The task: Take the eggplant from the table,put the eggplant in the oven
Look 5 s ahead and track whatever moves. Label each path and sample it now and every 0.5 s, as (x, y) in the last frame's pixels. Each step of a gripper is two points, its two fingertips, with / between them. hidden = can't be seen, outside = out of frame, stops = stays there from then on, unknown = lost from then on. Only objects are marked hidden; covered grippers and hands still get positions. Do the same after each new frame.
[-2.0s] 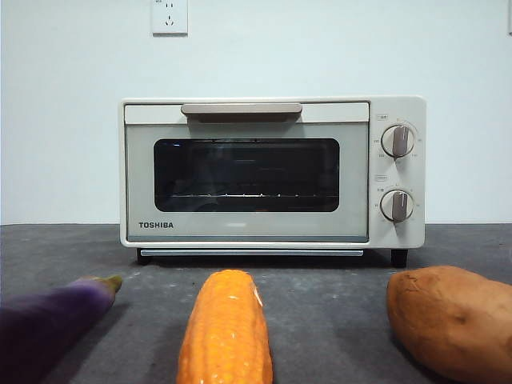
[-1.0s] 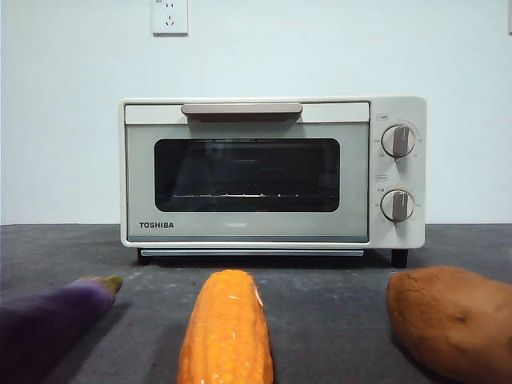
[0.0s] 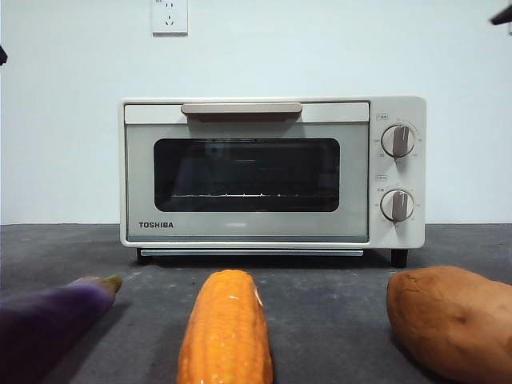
purple eggplant: (44, 330) (44, 330) (44, 330) (36, 330) (35, 335) (206, 95) hidden hidden hidden hidden hidden
toaster oven door: (247, 171) (247, 171) (247, 171) (247, 171) (247, 171) (247, 171) (247, 171) (247, 171) (246, 172) (239, 233) (238, 260)
left gripper: outside outside outside outside outside outside (126, 69)/(132, 65) (234, 100)/(239, 96) (238, 106)/(244, 103) (245, 117)/(252, 114) (221, 111)/(230, 108)
right gripper: (490, 22)/(510, 52) (379, 72)/(506, 109) (81, 121)/(197, 172) (5, 255)/(86, 295) (0, 305)/(64, 330) (114, 86)/(110, 101) outside outside outside outside outside

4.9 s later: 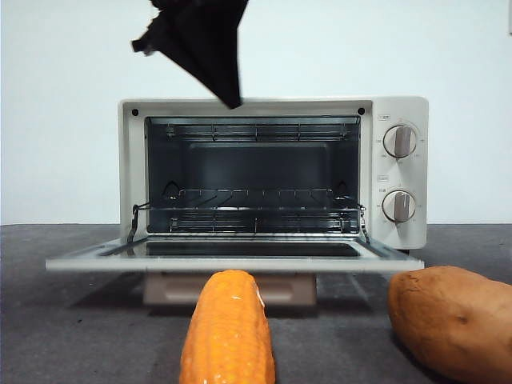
purple eggplant: hidden hidden hidden (279, 116) (270, 159) (264, 183) (264, 183) (264, 183) (264, 182) (266, 175) (266, 173)
toaster oven door: (238, 259) (238, 261) (238, 261) (238, 261) (238, 261) (238, 261) (238, 261) (238, 261) (239, 255) (244, 230) (248, 196)
left gripper: (232, 109)/(241, 106) (179, 121)/(187, 118) (96, 138)/(104, 135) (28, 192)/(35, 187) (30, 191)/(37, 186) (32, 193)/(39, 187) (39, 242)/(47, 237) (57, 306)/(65, 300) (76, 302)/(83, 295) (91, 269)/(97, 262) (110, 196)/(113, 190)
right gripper: outside outside outside (243, 121)/(236, 130) (236, 163)/(230, 171) (227, 177)/(222, 185) (222, 164)/(216, 172) outside outside outside outside

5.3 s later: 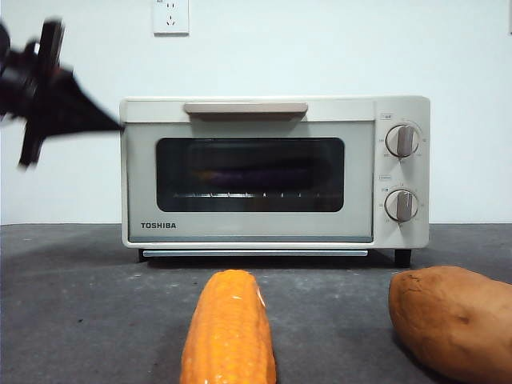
left gripper: (122, 131)/(124, 126) (109, 81)/(113, 76) (57, 69)/(63, 63) (21, 160)/(28, 153) outside outside outside outside outside outside outside
right gripper: outside outside (477, 134)/(482, 139) (500, 152)/(504, 158) (499, 150)/(504, 158) (499, 149)/(504, 157) (499, 146)/(504, 153) (502, 138)/(506, 145) outside outside outside

